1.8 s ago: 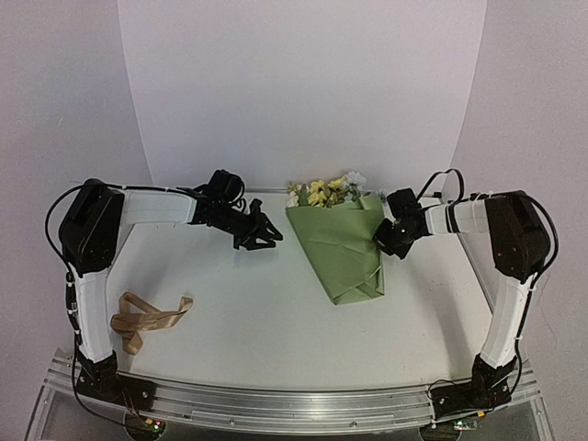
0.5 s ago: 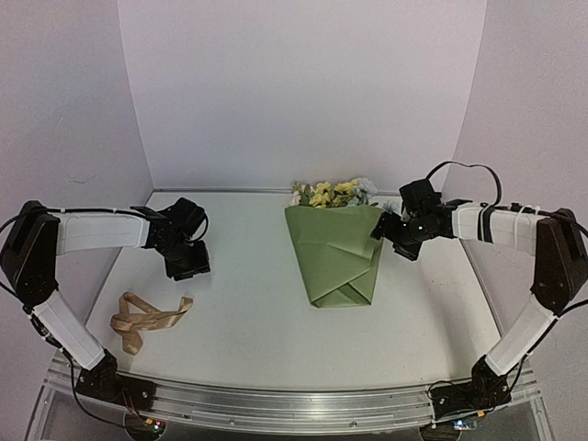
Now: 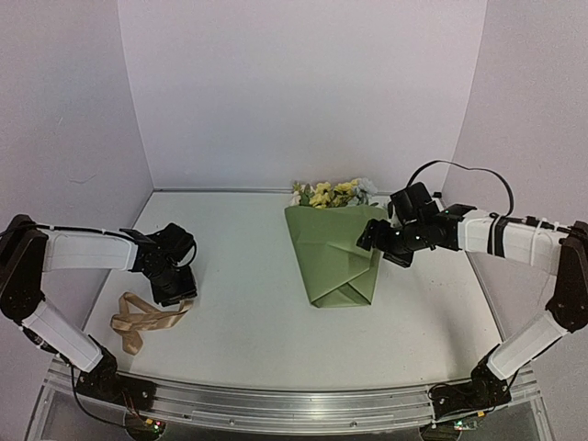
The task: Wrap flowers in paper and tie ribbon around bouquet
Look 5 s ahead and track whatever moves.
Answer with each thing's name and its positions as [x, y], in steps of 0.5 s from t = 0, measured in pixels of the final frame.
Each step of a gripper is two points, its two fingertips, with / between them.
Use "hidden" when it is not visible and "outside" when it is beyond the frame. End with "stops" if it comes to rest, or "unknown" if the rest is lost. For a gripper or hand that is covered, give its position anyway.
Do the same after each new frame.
tan satin ribbon: [143, 321] [175, 318] [219, 318] [219, 318] [219, 318] [221, 318] [224, 318] stops
left gripper: [196, 295]/[166, 306] [263, 303]/[250, 310] [300, 311]/[280, 318] [214, 294]/[189, 312] [178, 294]/[156, 312] [189, 294]/[167, 313] [198, 290]/[176, 310] [173, 283]/[152, 302] [174, 282]/[151, 302] [195, 292]/[170, 314] [203, 293]/[182, 310]
right gripper: [357, 244]/[383, 257] [362, 257]/[387, 270] [359, 274]/[386, 287] [316, 302]/[340, 307] [295, 322]/[316, 321] [297, 326]/[315, 324] [300, 331]/[314, 330] [306, 324]/[319, 327] [307, 329]/[320, 331] [310, 334]/[323, 337] [311, 340]/[320, 342]

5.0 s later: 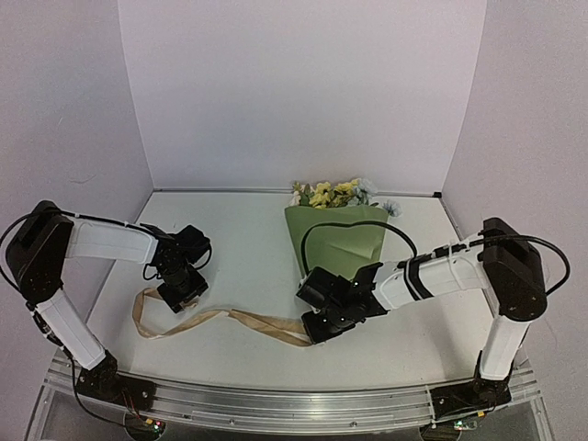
tan satin ribbon: [226, 319] [230, 320] [261, 312] [293, 305] [307, 308] [308, 311] [307, 311] [303, 311] stops
left gripper: [203, 293]/[182, 310] [198, 299]/[190, 305] [173, 282]/[168, 287] [149, 265]/[145, 268] [141, 276]/[137, 279] [138, 287]/[134, 289] [135, 288]/[131, 290] [130, 287]/[127, 290] [124, 285]/[121, 288] [128, 283]/[125, 286] [133, 284]/[129, 287]
right gripper: [311, 340]/[320, 342] [322, 332]/[327, 333] [375, 305]/[380, 309] [428, 278]/[433, 284] [437, 286]/[443, 293] [433, 293]/[444, 304] [425, 289]/[444, 307] [419, 287]/[440, 308] [418, 287]/[435, 306] [431, 294]/[440, 302] [456, 283]/[463, 289]

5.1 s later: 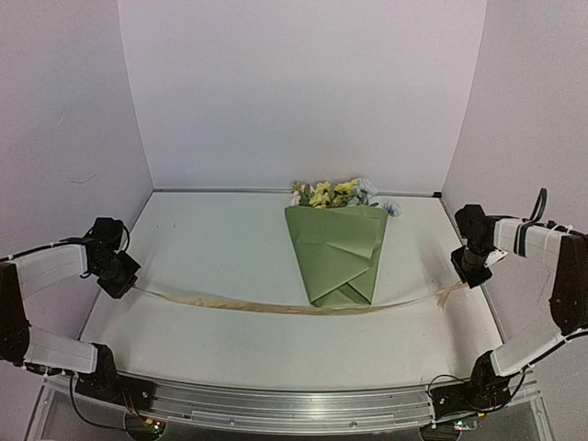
bouquet in green paper: [336, 240] [336, 240] [336, 240] [335, 239] [334, 239] [331, 239] [327, 239] [318, 254] [308, 270] [301, 281] [299, 280]
tan satin ribbon: [301, 310] [313, 311] stops
left gripper: [134, 285]/[130, 288] [142, 277]/[129, 297] [161, 239]/[141, 266] [228, 243]/[208, 266] [295, 247]/[276, 266] [301, 250]/[286, 266] [303, 253]/[292, 266] [286, 263]/[273, 276] [268, 272]/[253, 287] [242, 278]/[225, 295] [191, 276]/[172, 298]
right gripper: [462, 280]/[469, 286] [448, 249]/[469, 281] [381, 239]/[407, 259] [370, 250]/[391, 265] [359, 261]/[375, 272] [355, 262]/[367, 269] [352, 262]/[359, 266] [344, 278]/[351, 282] [337, 295]/[343, 299] [330, 307]/[336, 311] [326, 304]/[332, 309]

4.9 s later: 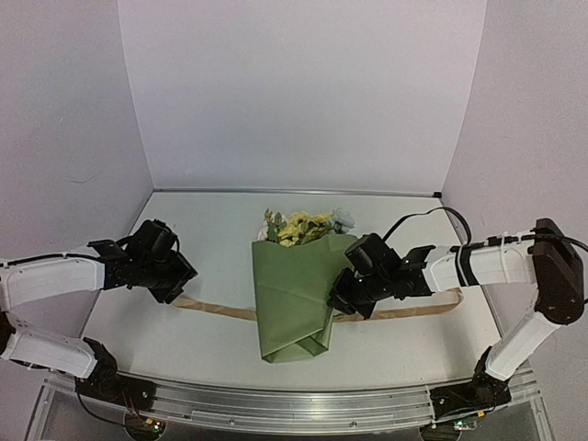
left gripper: [197, 274]/[179, 295] [175, 282]/[153, 306] [172, 286]/[161, 300] [173, 284]/[165, 293] [175, 278]/[168, 285] [176, 272]/[172, 277] [193, 267]/[189, 272] [207, 262]/[203, 266] [208, 258]/[205, 262] [210, 253]/[207, 257] [212, 250]/[209, 253]
right gripper: [327, 303]/[334, 308] [322, 306]/[328, 311] [319, 309]/[325, 313] [321, 309]/[331, 316] [325, 309]/[341, 319] [330, 309]/[350, 322] [385, 300]/[407, 325] [433, 293]/[455, 326] [433, 290]/[452, 322] [433, 287]/[449, 318] [432, 291]/[442, 317]

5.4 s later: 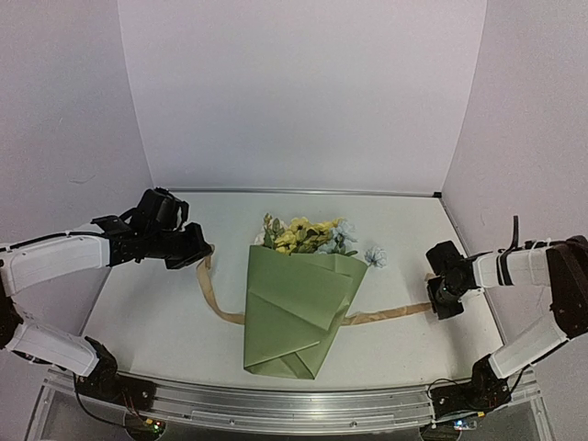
tan satin ribbon: [313, 313] [303, 309] [304, 306] [306, 303] stops
left gripper: [213, 249]/[210, 253] [226, 242]/[224, 246] [254, 259]/[252, 263] [282, 277]/[280, 281] [310, 295]/[308, 298] [309, 291]/[307, 294] [306, 284]/[304, 288] [309, 272]/[307, 276] [310, 267]/[309, 271] [318, 265]/[317, 269] [317, 281]/[315, 285]
right gripper: [431, 301]/[436, 313] [416, 269]/[422, 276] [374, 260]/[380, 267] [332, 251]/[337, 257] [290, 242]/[294, 248] [300, 239]/[305, 244] [316, 244]/[321, 249] [316, 269]/[320, 274] [315, 264]/[315, 277] [328, 264]/[331, 272] [327, 270]/[331, 277]

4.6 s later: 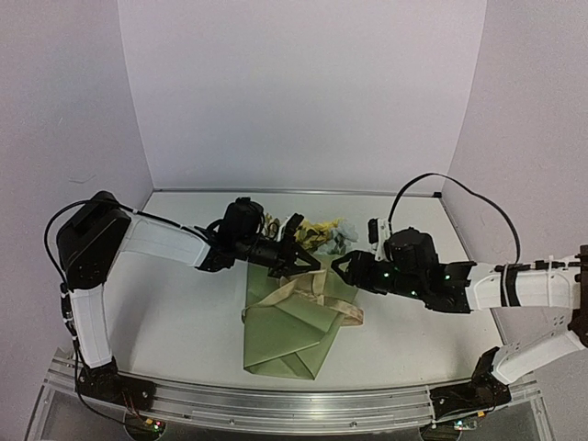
tan satin ribbon: [305, 297] [305, 302] [304, 302] [303, 302] [303, 301] [302, 300] [297, 300] stops
left gripper: [321, 265]/[319, 268] [316, 287]/[313, 291] [315, 280]/[310, 287] [304, 276]/[295, 282] [294, 272]/[281, 277] [286, 272]/[277, 276] [274, 273]/[270, 277] [268, 274]/[265, 279] stops
right gripper: [332, 264]/[335, 270] [325, 272]/[330, 279] [316, 277]/[324, 287] [313, 279]/[324, 289] [311, 282]/[324, 290] [314, 284]/[323, 290] [321, 281]/[338, 289] [314, 288]/[339, 292] [312, 297]/[332, 297] [309, 291]/[323, 292] [308, 294]/[316, 295]

